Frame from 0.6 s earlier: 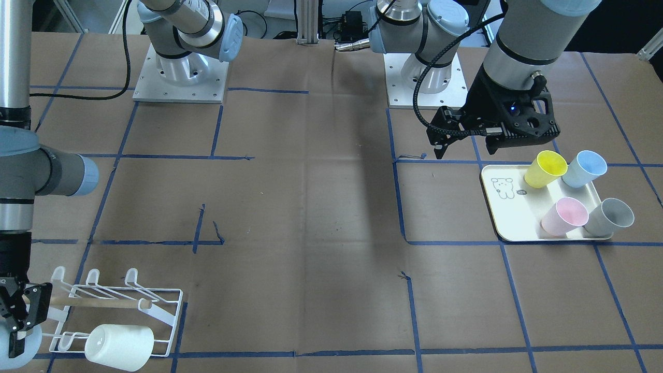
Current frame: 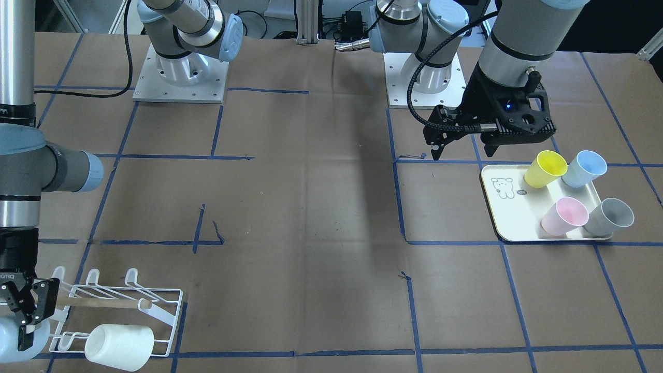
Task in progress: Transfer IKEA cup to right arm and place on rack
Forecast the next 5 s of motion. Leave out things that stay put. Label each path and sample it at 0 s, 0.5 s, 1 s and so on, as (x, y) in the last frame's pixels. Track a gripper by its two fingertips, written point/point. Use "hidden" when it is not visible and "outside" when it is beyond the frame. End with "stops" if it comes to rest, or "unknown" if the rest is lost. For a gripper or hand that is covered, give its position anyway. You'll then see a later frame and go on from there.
pale blue cup: (21, 339) (28, 340) (36, 342) (44, 344) stops
robot's left gripper: (486, 154)/(437, 157) (487, 153)/(438, 154) (485, 153)/(437, 154) (484, 153)/(436, 154) (484, 153)/(436, 154) (483, 153)/(435, 154) (482, 150)/(434, 151) (481, 147)/(433, 148) stops
robot's right gripper: (23, 350)/outside (32, 345)/outside (25, 345)/outside outside (39, 298)/outside (138, 238)/(77, 243) (192, 151)/(138, 149) (197, 105)/(145, 102) (199, 114)/(149, 111) stops

